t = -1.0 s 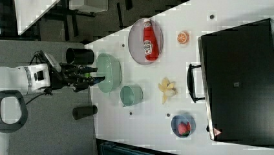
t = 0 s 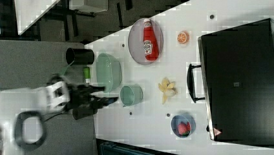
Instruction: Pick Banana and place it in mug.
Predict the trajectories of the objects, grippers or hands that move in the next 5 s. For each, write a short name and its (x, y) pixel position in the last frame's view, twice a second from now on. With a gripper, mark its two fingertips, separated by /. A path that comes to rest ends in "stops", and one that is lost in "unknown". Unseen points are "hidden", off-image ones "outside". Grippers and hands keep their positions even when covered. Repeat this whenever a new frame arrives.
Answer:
peeled yellow toy banana: (167, 89) (167, 89) (167, 89) (168, 89) (168, 92) (160, 93) (134, 93) (108, 94) (103, 99) (107, 100) (118, 99)
black robot gripper: (118, 98)/(106, 89) (141, 91)/(128, 89) (163, 83)/(151, 89) (173, 84)/(161, 90) (171, 88)/(164, 90) (160, 91)/(157, 90) (133, 92)/(130, 92) (107, 93)/(104, 93) (102, 98)/(100, 98) (105, 100)/(101, 99) (112, 98)/(105, 95)

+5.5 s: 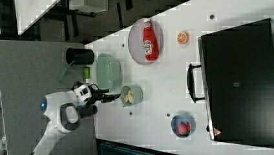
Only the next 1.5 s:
black robot gripper: (120, 95)/(110, 90) (115, 100)/(103, 89) (110, 105)/(97, 88) (107, 107)/(94, 87)

